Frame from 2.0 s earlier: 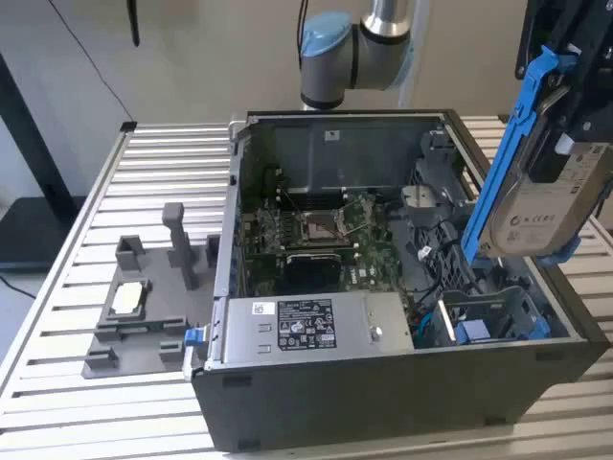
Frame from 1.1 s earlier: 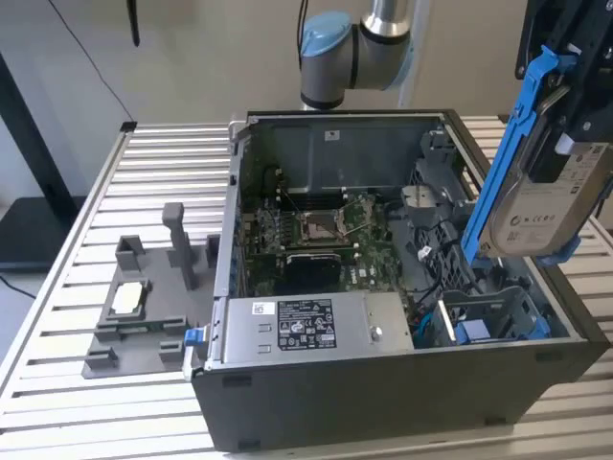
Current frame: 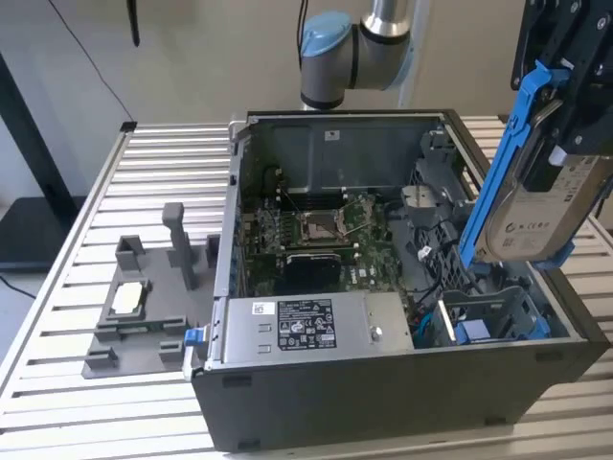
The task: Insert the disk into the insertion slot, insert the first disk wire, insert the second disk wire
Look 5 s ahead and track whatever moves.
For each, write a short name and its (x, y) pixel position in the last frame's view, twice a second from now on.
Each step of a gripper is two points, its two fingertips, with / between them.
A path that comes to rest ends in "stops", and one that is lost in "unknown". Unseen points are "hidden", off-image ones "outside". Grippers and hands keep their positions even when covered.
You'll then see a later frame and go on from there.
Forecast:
hard disk in blue caddy: (548, 176) (545, 181) (543, 187) (542, 194) (540, 201) (538, 208) (535, 216) (530, 228) (527, 234) (524, 240) (522, 246)
black two-finger gripper: (536, 189)/(528, 175) (533, 193)/(525, 180) (531, 199)/(523, 185) (530, 206)/(522, 193) (529, 214)/(521, 200) (528, 222)/(520, 208) (525, 230)/(517, 217) (519, 241)/(512, 228) (516, 247)/(509, 233) (514, 252)/(506, 238) (512, 258)/(505, 244)

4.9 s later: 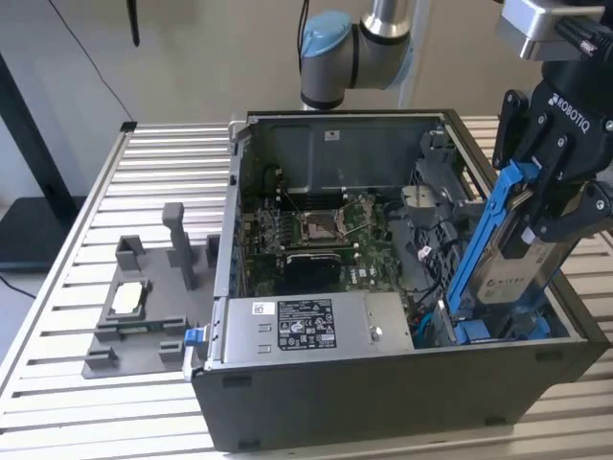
hard disk in blue caddy: (522, 245) (520, 250) (519, 254) (517, 258) (514, 263) (511, 268) (508, 275) (504, 282) (501, 289) (490, 307) (480, 324)
black two-finger gripper: (512, 257)/(505, 243) (511, 260)/(504, 247) (510, 264)/(502, 251) (509, 267)/(501, 254) (506, 271)/(499, 258) (503, 275)/(496, 262) (501, 279)/(495, 266) (500, 283)/(493, 271) (498, 287)/(491, 275) (502, 280)/(492, 262) (506, 273)/(493, 249)

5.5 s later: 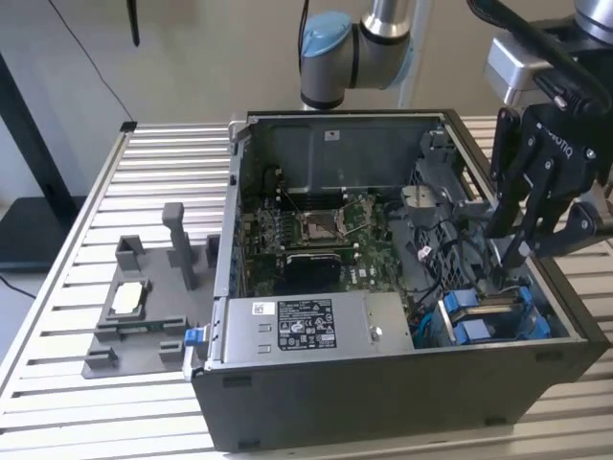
black two-finger gripper: (511, 266)/(494, 236) (513, 260)/(497, 230) (515, 253)/(500, 223) (517, 247)/(503, 217) (518, 243)/(504, 213) (518, 241)/(504, 212) (518, 241)/(505, 213) (518, 240)/(504, 212) (517, 239)/(503, 212) (515, 237)/(503, 215) (512, 235)/(504, 219)

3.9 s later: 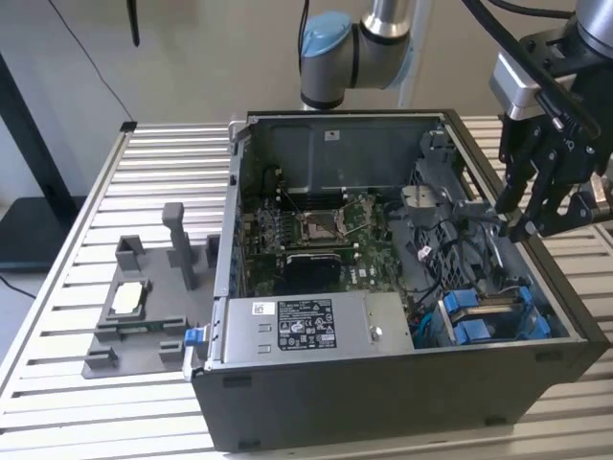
black two-finger gripper: (517, 240)/(503, 211) (515, 237)/(503, 214) (513, 235)/(504, 218) (510, 233)/(504, 221) (509, 232)/(505, 225) (510, 237)/(506, 230) (509, 242)/(505, 235) (507, 248)/(503, 241) (505, 251)/(501, 245) (503, 256)/(499, 249) (502, 262)/(498, 256)

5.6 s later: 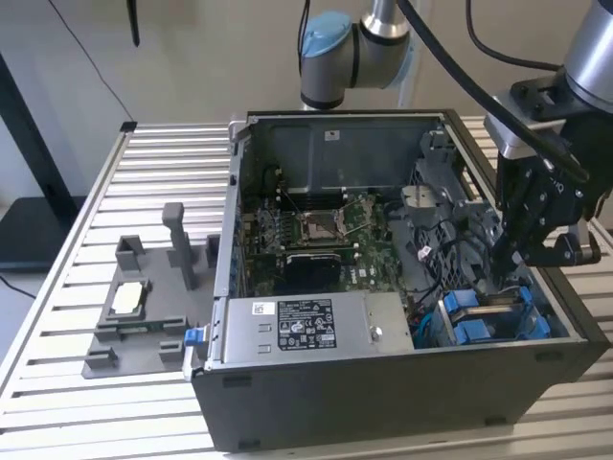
black two-finger gripper: (502, 273)/(498, 266) (502, 276)/(498, 269) (502, 279)/(498, 272) (502, 282)/(498, 276) (502, 285)/(498, 278) (502, 287)/(498, 281) (503, 289)/(499, 282) (506, 292)/(502, 285) stops

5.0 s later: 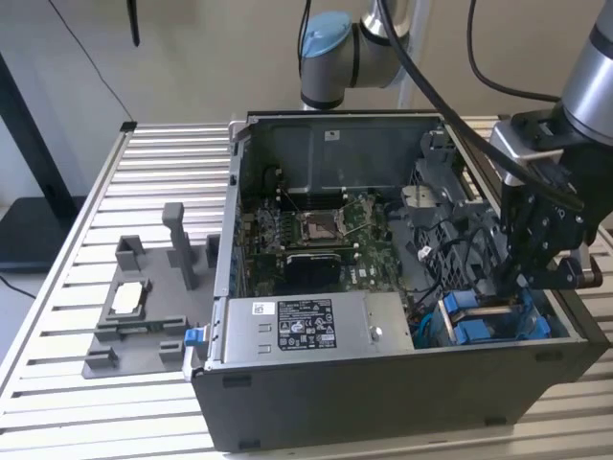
black two-finger gripper: (508, 295)/(504, 288) (507, 296)/(503, 290) (506, 298)/(502, 291) (505, 299)/(501, 293) (505, 300)/(501, 293) (505, 301)/(501, 294) (505, 301)/(501, 294) (505, 300)/(501, 294) (508, 298)/(504, 291) (511, 295)/(507, 288) (519, 285)/(510, 266)

